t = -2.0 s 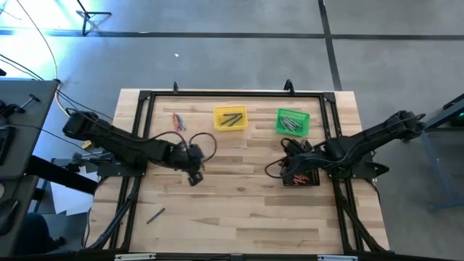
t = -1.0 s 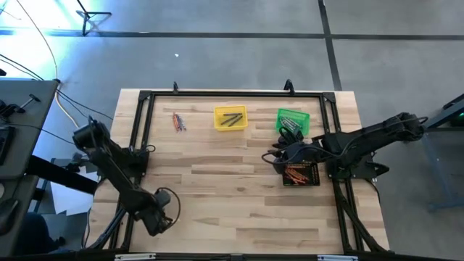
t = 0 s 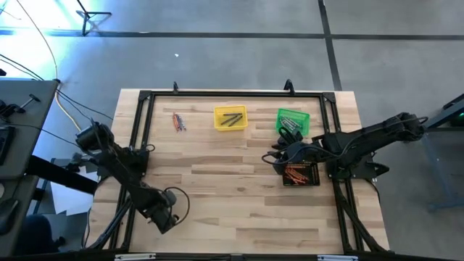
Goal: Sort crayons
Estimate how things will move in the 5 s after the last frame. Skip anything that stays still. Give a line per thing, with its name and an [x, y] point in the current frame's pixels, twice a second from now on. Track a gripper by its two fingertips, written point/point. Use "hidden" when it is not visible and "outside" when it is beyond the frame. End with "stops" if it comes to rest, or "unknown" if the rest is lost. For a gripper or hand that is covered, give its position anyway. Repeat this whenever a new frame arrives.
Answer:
dark gray crayon: [156, 215] hidden hidden hidden hidden hidden hidden hidden [233, 121] stops
robot's left gripper: [161, 216]/[161, 216] [178, 210]/[178, 210] [211, 180]/[211, 180] [242, 122]/[242, 122] [245, 108]/[245, 108] [237, 111]/[237, 111] [232, 114]/[232, 114] [232, 115]/[233, 116] [219, 111]/[221, 114] [172, 126]/[175, 128] [173, 120]/[176, 121]
robot's right gripper: [269, 152]/[272, 147] [270, 152]/[273, 146] [278, 150]/[281, 144] [279, 142]/[283, 137] [279, 139]/[283, 134] [279, 139]/[283, 134] [279, 139]/[283, 134] [279, 139]/[283, 134] [281, 142]/[285, 137] [284, 139]/[288, 134] [285, 136]/[289, 132]

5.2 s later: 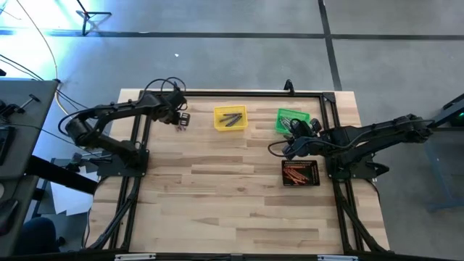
orange crayon: [175, 123] [175, 123] [175, 123] [175, 123] [175, 123] [175, 123] [175, 123] hidden hidden hidden [197, 117]
robot's left gripper: [172, 119]/[175, 120] [174, 122]/[177, 123] [173, 123]/[176, 123] [171, 123]/[174, 124] [171, 123]/[174, 123] [171, 123]/[175, 123] [172, 123]/[176, 122] [169, 127]/[173, 127] [169, 129]/[170, 129] [173, 126]/[173, 126] [187, 119]/[187, 119]

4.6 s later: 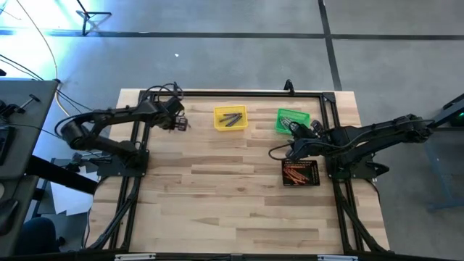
orange crayon: hidden [197, 117] [216, 137] [229, 149] [230, 154] [232, 153] [234, 153] [234, 153] [234, 152] hidden hidden
robot's left gripper: [172, 125]/[172, 125] [195, 118]/[195, 118] [217, 137]/[217, 137] [230, 150]/[230, 150] [232, 157]/[232, 157] [233, 154]/[233, 154] [236, 154]/[236, 154] [235, 155]/[235, 155] [235, 154]/[235, 154] [233, 147]/[235, 151] [233, 151]/[234, 157]
robot's right gripper: [289, 141]/[293, 136] [287, 134]/[291, 129] [261, 137]/[263, 132] [250, 146]/[251, 141] [250, 154]/[250, 148] [250, 151]/[250, 145] [237, 154]/[238, 149] [233, 150]/[234, 144] [233, 146]/[234, 145] [239, 136]/[239, 135] [280, 156]/[280, 156]

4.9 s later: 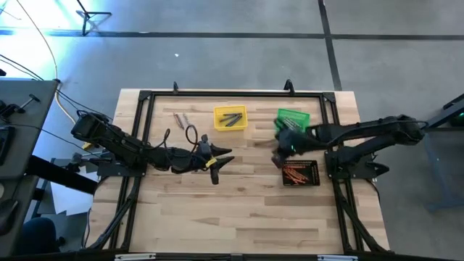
robot's left gripper: [233, 151]/[235, 156] [233, 151]/[234, 156] [228, 151]/[230, 156] [190, 131]/[193, 133] [188, 120]/[191, 122] [189, 114]/[192, 116] [191, 114]/[194, 115] [185, 115]/[188, 117] [176, 119]/[180, 120] [174, 117]/[178, 118] [174, 121]/[178, 122]
robot's right gripper: [272, 149]/[272, 149] [293, 168]/[294, 168] [293, 174]/[297, 170] [274, 157]/[278, 151] [274, 149]/[277, 143] [271, 137]/[275, 132] [271, 140]/[275, 135] stops

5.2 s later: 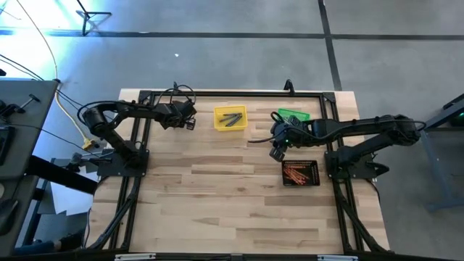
orange crayon: hidden hidden hidden [215, 117] [223, 123] [232, 129] [240, 131] [245, 131] [246, 130] hidden hidden
robot's left gripper: [173, 122]/[177, 123] [172, 125]/[172, 125] [189, 121]/[189, 121] [218, 122]/[218, 122] [224, 125]/[224, 125] [233, 128]/[233, 128] [243, 133]/[243, 133] [245, 133]/[245, 133] [241, 130]/[243, 136] [237, 132]/[239, 139] [237, 133]/[239, 140]
robot's right gripper: [271, 141]/[274, 136] [271, 147]/[273, 142] [272, 140]/[275, 135] [246, 135]/[248, 129] [239, 136]/[240, 130] [235, 137]/[236, 130] [235, 138]/[235, 131] [235, 136]/[235, 135] [251, 123]/[251, 123] [288, 159]/[288, 159] [296, 176]/[296, 176]

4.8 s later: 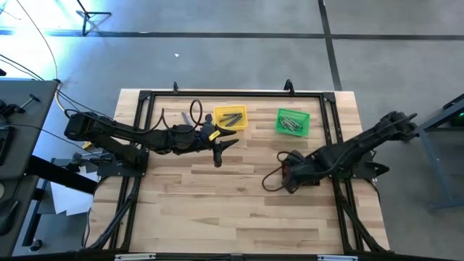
robot's left gripper: [237, 133]/[239, 140] [237, 135]/[239, 142] [216, 130]/[219, 136] [173, 116]/[178, 119] [182, 114]/[187, 117] [180, 117]/[185, 119] [179, 120]/[183, 121] [180, 120]/[180, 120] [192, 111]/[192, 111] [212, 102]/[212, 102] [216, 101]/[216, 101]
robot's right gripper: [292, 176]/[292, 176] [299, 178]/[300, 177] [300, 171]/[304, 166] [284, 144]/[289, 138] [287, 144]/[292, 138] [288, 144]/[292, 138] [288, 145]/[292, 139] [290, 147]/[294, 141] [291, 119]/[297, 114] [290, 101]/[295, 97] [302, 110]/[307, 106]

